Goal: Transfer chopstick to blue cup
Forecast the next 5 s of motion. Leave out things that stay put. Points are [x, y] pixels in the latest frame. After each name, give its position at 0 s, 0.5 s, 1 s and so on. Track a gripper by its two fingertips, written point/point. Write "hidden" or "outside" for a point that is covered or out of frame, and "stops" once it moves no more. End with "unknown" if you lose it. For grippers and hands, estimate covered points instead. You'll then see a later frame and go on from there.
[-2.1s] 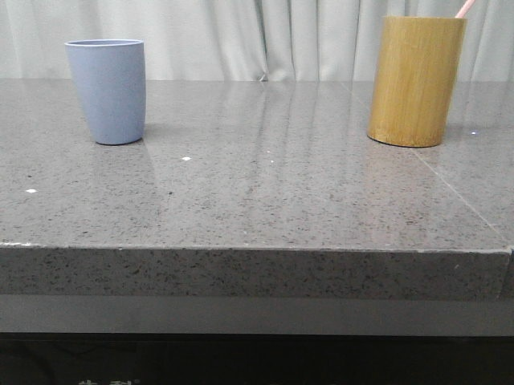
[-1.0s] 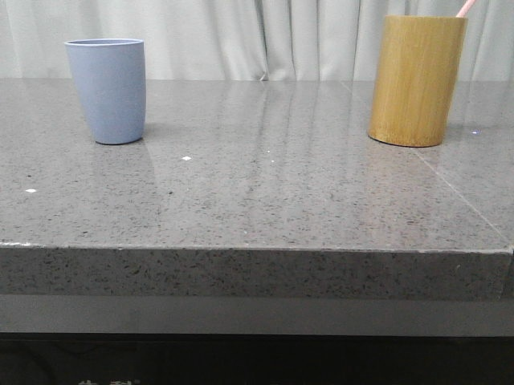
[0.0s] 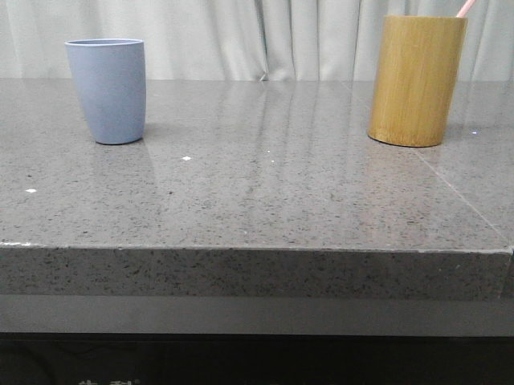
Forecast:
blue cup: [108, 91] [108, 91] [108, 91] [108, 91] [108, 91] [115, 83] [166, 66] [253, 55] [261, 80] [263, 92] [263, 92]
black gripper: outside outside outside outside [47, 55]/[91, 54] [73, 63]/[90, 62] [127, 42]/[139, 43] [215, 32]/[228, 33] [222, 54]/[245, 53] [218, 56]/[256, 54] outside

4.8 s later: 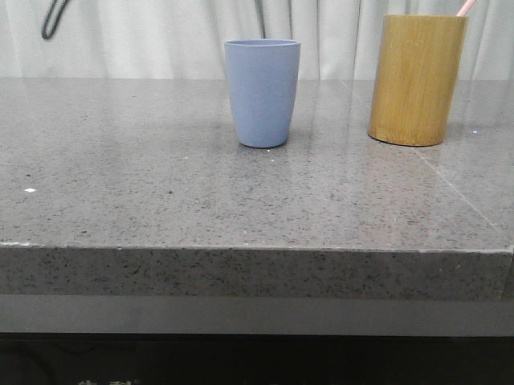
pink chopstick: [447, 40] [447, 40] [447, 40] [448, 33] [367, 21] [264, 8] [279, 26] [286, 40] [284, 45] stops

